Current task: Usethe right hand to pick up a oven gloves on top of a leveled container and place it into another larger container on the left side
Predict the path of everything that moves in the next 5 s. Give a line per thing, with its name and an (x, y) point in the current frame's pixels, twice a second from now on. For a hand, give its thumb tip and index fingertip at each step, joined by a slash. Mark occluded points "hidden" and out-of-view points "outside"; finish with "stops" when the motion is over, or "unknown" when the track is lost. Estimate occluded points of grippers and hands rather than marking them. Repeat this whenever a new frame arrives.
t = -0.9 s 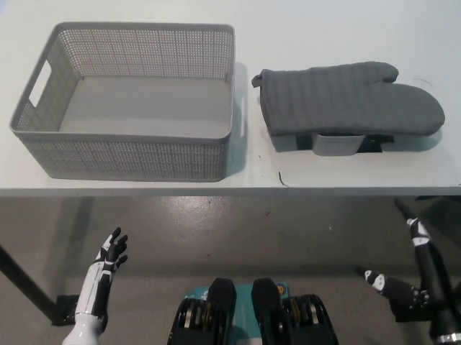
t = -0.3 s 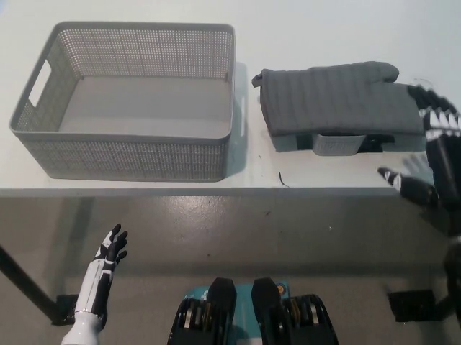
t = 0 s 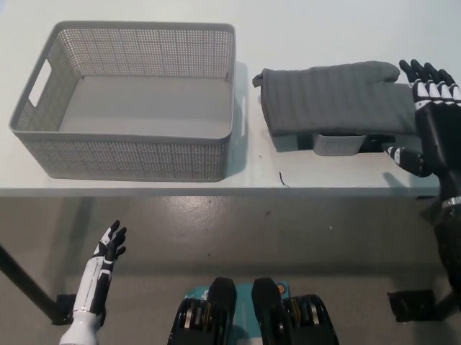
grey quilted oven glove: (348, 100) (348, 100) (348, 100) (348, 98) (350, 84) (360, 56) (371, 10) (298, 4) (164, 14) (148, 55) (146, 67)
right robot hand: (383, 147)/(401, 61) (382, 147)/(392, 67) (375, 148)/(380, 75) (370, 136)/(374, 76) (379, 115)/(379, 100) (383, 90)/(388, 65) (375, 29)/(383, 7) (306, 21)/(313, 3) (188, 32)/(185, 4) (181, 78)/(178, 2) (196, 24)/(223, 0)

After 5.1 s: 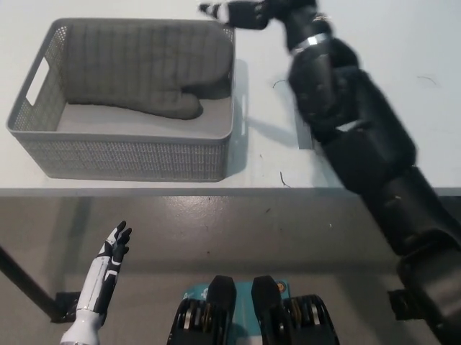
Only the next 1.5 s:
left robot hand: (117, 231)/(125, 221) (117, 234)/(125, 224) (124, 233)/(131, 223) (128, 232)/(135, 222)
right robot hand: (200, 8)/(234, 0) (345, 55)/(407, 0) (329, 226)/(375, 153) (327, 291)/(367, 222)

